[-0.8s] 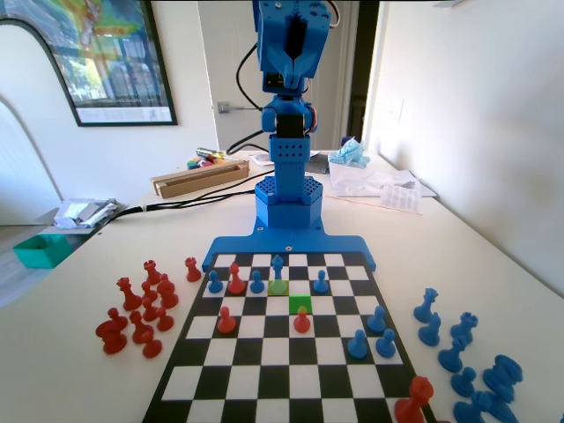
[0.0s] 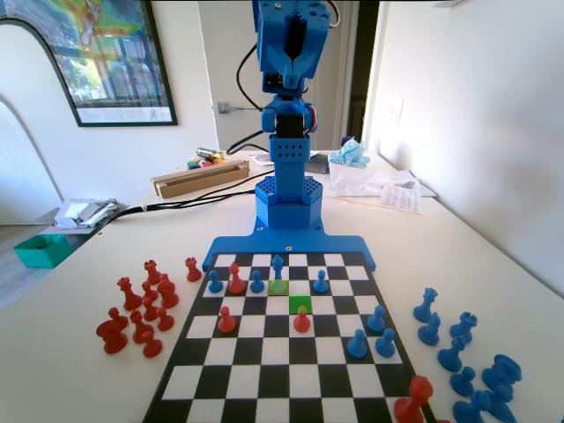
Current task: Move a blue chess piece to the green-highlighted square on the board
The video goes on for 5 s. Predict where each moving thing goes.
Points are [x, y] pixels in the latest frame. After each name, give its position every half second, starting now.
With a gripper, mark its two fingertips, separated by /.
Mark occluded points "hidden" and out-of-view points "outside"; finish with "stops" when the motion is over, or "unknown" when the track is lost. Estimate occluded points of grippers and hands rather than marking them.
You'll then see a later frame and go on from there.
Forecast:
gripper: [286, 108]/[286, 108] [293, 105]/[293, 105] [289, 114]/[289, 114] [269, 191]/[275, 190] [269, 242]/[280, 236] [266, 272]/[278, 264] [277, 286]/[287, 278] [281, 289]/[290, 281] [277, 293]/[286, 285] [276, 291]/[279, 288] [282, 284]/[286, 282]

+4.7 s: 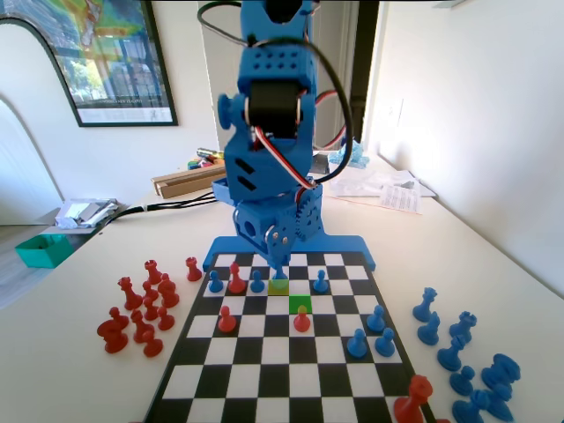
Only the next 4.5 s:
tall blue chess piece: [279, 271] [289, 279] [298, 288] [301, 291] stops
gripper: [276, 286]/[279, 284] [290, 290]/[294, 288] [296, 303]/[300, 301] [295, 306]/[307, 300] [291, 292]/[307, 285] [292, 196]/[292, 196] [289, 102]/[289, 102] [283, 139]/[283, 139] [283, 113]/[283, 113] [284, 111]/[284, 111]

